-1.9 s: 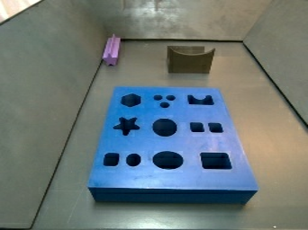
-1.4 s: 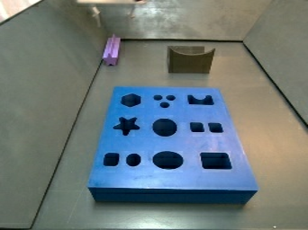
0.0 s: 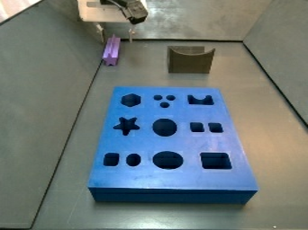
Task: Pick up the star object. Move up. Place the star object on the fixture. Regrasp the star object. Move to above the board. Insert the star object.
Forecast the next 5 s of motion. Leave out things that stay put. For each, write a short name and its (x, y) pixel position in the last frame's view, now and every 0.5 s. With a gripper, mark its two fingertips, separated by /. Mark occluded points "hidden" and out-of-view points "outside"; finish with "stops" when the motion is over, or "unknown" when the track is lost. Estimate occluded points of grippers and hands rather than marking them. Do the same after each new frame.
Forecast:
purple star peg: (112, 50) (114, 50) (115, 50) (120, 51) (123, 51) (124, 47) (123, 37) (122, 23) (121, 8) (122, 3) (133, 9)
gripper: (130, 43)/(106, 42) (136, 49)/(113, 48) (137, 51)/(114, 51) (130, 53)/(120, 52) (132, 51)/(121, 51) (133, 50)/(123, 50) (133, 39)/(122, 40) (133, 25)/(121, 25) (132, 8)/(120, 8) outside (144, 12)/(130, 12)

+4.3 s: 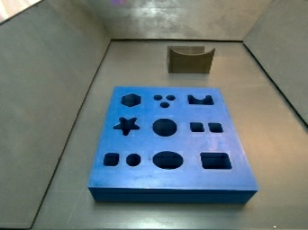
purple star peg: (118, 0) (129, 6) (140, 13) (157, 16) (173, 5) (182, 0) (190, 5) (193, 21) (193, 40) (192, 45) (192, 45)
gripper: outside (138, 7)/(124, 7) (152, 17)/(138, 17) (168, 24)/(153, 24) (180, 8)/(166, 9) (190, 3)/(176, 3) (199, 8)/(185, 8) (196, 36)/(184, 36) (197, 50)/(184, 50) (204, 52)/(177, 52) (209, 32)/(180, 32)

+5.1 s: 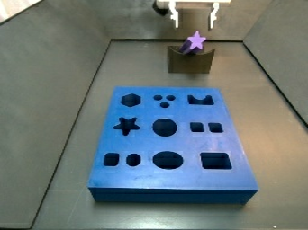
gripper: (210, 29)/(180, 29) (217, 10)/(185, 9) outside outside outside outside outside outside outside (215, 15)/(181, 14) (211, 38)/(180, 38)

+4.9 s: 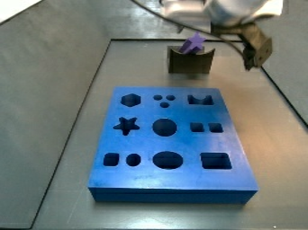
purple star peg: (192, 45) (192, 45) (192, 30) (189, 6) (180, 0) hidden hidden (150, 0) (146, 2) (141, 4) (136, 22)
gripper: (211, 34)/(180, 34) (202, 46)/(188, 46) (201, 27)/(186, 27) (200, 0)/(184, 0) outside outside outside outside outside outside outside

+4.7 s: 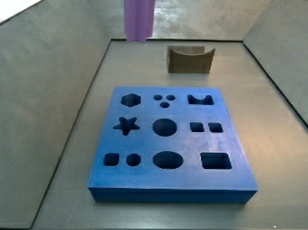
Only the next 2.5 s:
purple star peg: (140, 5) (133, 33) (126, 62) (124, 78) (124, 85) (125, 93)
gripper: outside outside (140, 46)/(113, 41) (137, 67)/(113, 60) (135, 71)/(113, 64) (138, 76)/(119, 68)

